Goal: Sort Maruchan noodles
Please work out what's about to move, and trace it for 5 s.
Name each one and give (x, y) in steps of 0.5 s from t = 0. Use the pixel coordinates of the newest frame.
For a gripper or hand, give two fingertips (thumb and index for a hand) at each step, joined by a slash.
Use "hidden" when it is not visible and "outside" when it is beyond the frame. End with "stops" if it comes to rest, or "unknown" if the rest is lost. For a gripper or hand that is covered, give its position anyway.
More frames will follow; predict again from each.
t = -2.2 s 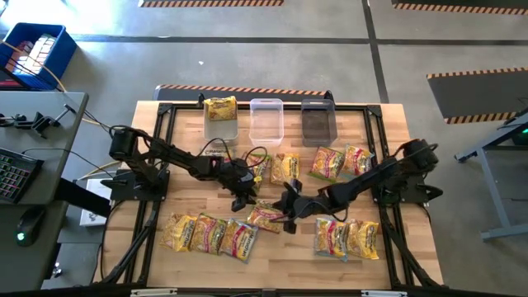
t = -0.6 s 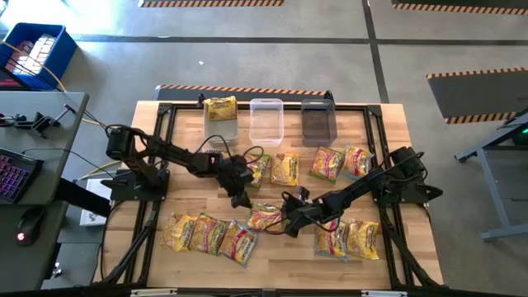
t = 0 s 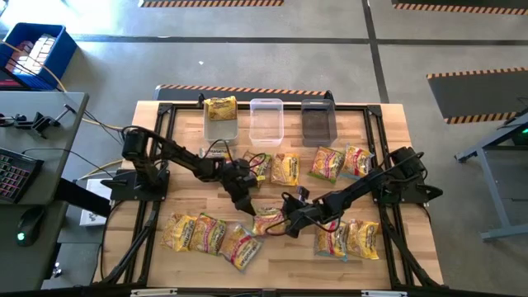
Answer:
green and pink noodle packet: (270, 221) (269, 221) (269, 221) (268, 217) (270, 205) (269, 194) (267, 192) (264, 191) (266, 179) (274, 147) (293, 106)
robot's left gripper: (254, 212)/(255, 215) (258, 208)/(259, 211) (258, 210)/(258, 211) (259, 204)/(259, 204) (261, 189)/(261, 189) (262, 183)/(262, 183) (263, 181)/(263, 181) (265, 171)/(265, 171) (258, 152)/(258, 153) (242, 137)/(242, 137) (240, 130)/(240, 130)
robot's right gripper: (283, 212)/(283, 212) (282, 211)/(282, 211) (281, 211)/(281, 211) (286, 208)/(288, 200) (276, 194)/(279, 184) (273, 188)/(275, 179) (270, 188)/(271, 182) (269, 187)/(269, 184) (271, 187)/(271, 183) (273, 138)/(273, 133) (307, 104)/(307, 99)

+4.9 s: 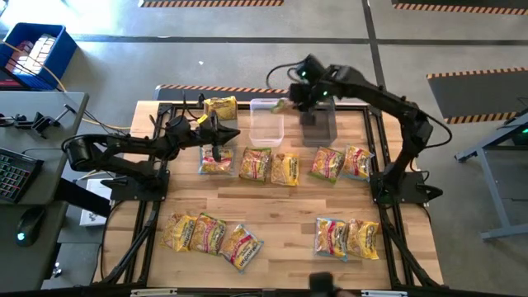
green and pink noodle packet: (285, 106) (313, 103) (314, 108) stops
human hand: outside (368, 280)/(369, 267) (356, 263)/(357, 255) (351, 260)/(353, 251) (351, 255)/(353, 244) (353, 268)/(360, 259) (354, 276)/(364, 268) outside outside outside outside
robot's left gripper: (241, 131)/(241, 131) (240, 129)/(240, 129) (240, 129)/(240, 129) (240, 129)/(240, 129) (240, 130)/(240, 130) (240, 130)/(240, 130) (240, 131)/(240, 131) (240, 135)/(240, 135) (235, 143)/(235, 143) (243, 147)/(243, 147) (253, 150)/(253, 150)
robot's right gripper: (296, 107)/(296, 103) (319, 103)/(319, 99) (317, 108)/(317, 104) (315, 109)/(315, 105) (315, 107)/(315, 101) (314, 103)/(315, 92) (312, 97)/(314, 91) (304, 117)/(304, 117) (295, 132)/(295, 132) (322, 156)/(322, 155) (353, 162)/(353, 162)

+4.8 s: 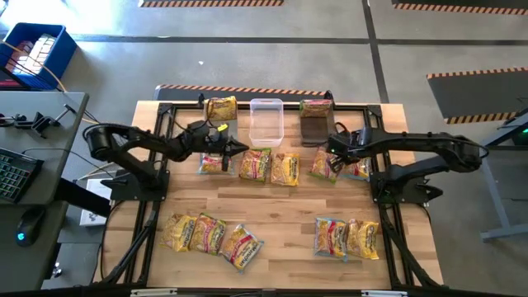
blue-edged noodle packet: (357, 163) (357, 167) (352, 187) (342, 196) (318, 193) (312, 194) (312, 194) (312, 194) (311, 194) (306, 194) (290, 200)
robot's left gripper: (250, 148)/(250, 148) (253, 151)/(253, 151) (253, 151)/(253, 151) (253, 151)/(253, 151) (253, 152)/(253, 152) (253, 152)/(253, 152) (253, 154)/(253, 154) (253, 154)/(253, 154) (253, 154)/(253, 154) (256, 165)/(256, 166) (258, 180)/(257, 184)
robot's right gripper: (346, 156)/(347, 156) (356, 168)/(356, 168) (345, 197)/(345, 197) (357, 194)/(357, 194) (314, 191)/(314, 191) (317, 171)/(317, 171) (318, 159)/(319, 159) (329, 165)/(329, 165) (327, 168)/(327, 168) (313, 189)/(313, 189) (289, 200)/(289, 200)

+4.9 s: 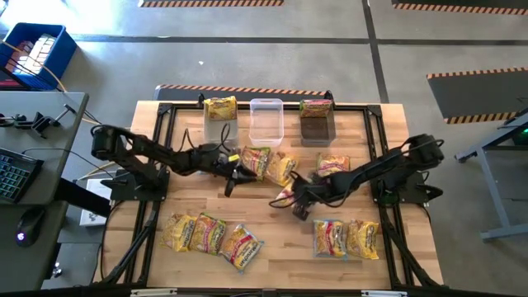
green and pink noodle packet: (315, 110) (315, 110) (315, 110) (315, 110) (316, 117) (316, 124) stops
blue-edged noodle packet: (291, 199) (287, 204) (283, 210) (278, 219) (277, 220) (277, 220) (277, 221) stops
robot's left gripper: (257, 177)/(257, 181) (261, 189)/(261, 193) (261, 188)/(261, 193) (261, 190)/(261, 194) (261, 195)/(262, 199) (262, 195)/(262, 199) (261, 199)/(262, 202) (260, 202)/(261, 205) (263, 207)/(263, 214) (265, 207)/(263, 216) (264, 212)/(263, 216)
robot's right gripper: (293, 199)/(293, 198) (291, 202)/(291, 202) (286, 208)/(286, 208) (290, 214)/(290, 214) (297, 210)/(297, 210) (296, 212)/(296, 211) (296, 214)/(296, 213) (293, 215)/(293, 215) stops

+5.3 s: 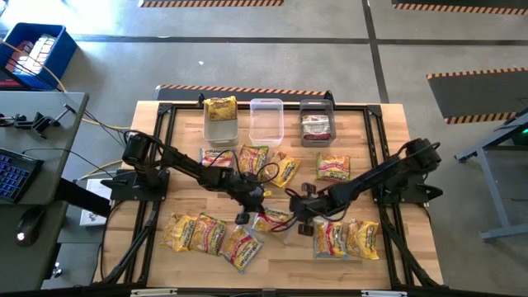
blue-edged noodle packet: (273, 223) (273, 211) (273, 210) (273, 209) (272, 210) (272, 214) (275, 189) (273, 128) (265, 103) (268, 105) (267, 108)
human hand: outside outside outside outside outside outside outside outside (299, 286)/(298, 277) (298, 267)/(298, 258) (293, 264)/(294, 256)
robot's left gripper: (264, 213)/(264, 213) (269, 202)/(269, 202) (268, 203)/(268, 203) (270, 202)/(270, 202) (271, 201)/(271, 201) (269, 196)/(269, 198) (249, 177)/(249, 177) (245, 160)/(245, 160) stops
robot's right gripper: (294, 214)/(294, 209) (284, 212)/(287, 200) (280, 206)/(282, 193) (278, 211)/(278, 199) (277, 212)/(277, 206) (277, 215)/(277, 212) (279, 190)/(279, 189) (281, 127)/(281, 125) (270, 103)/(270, 102) (275, 104)/(275, 102) (273, 106)/(273, 105)

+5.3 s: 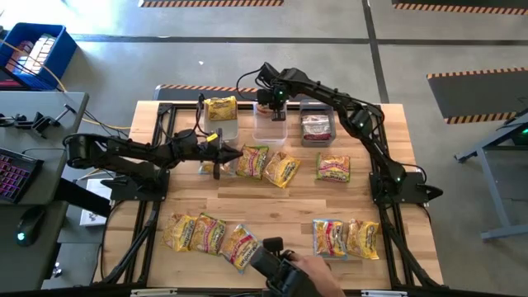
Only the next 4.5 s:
human hand: (290, 262)/(291, 254) (280, 256)/(286, 246) (283, 257)/(291, 247) (286, 261)/(294, 253) (286, 264)/(292, 257) (285, 267)/(290, 262) outside outside outside outside
robot's left gripper: (243, 154)/(243, 154) (243, 152)/(243, 152) (243, 152)/(243, 152) (243, 152)/(243, 152) (243, 152)/(243, 152) (244, 151)/(244, 151) (243, 149)/(243, 149) (245, 147)/(245, 147) (247, 147)/(247, 147) (243, 169)/(243, 169)
robot's right gripper: (271, 107)/(271, 106) (268, 106)/(268, 98) (266, 97)/(266, 86) (269, 85)/(269, 84) (263, 114)/(263, 114) (263, 106)/(263, 106) (268, 104)/(268, 103) (276, 122)/(276, 122) (284, 132)/(284, 132) (283, 144)/(283, 144)

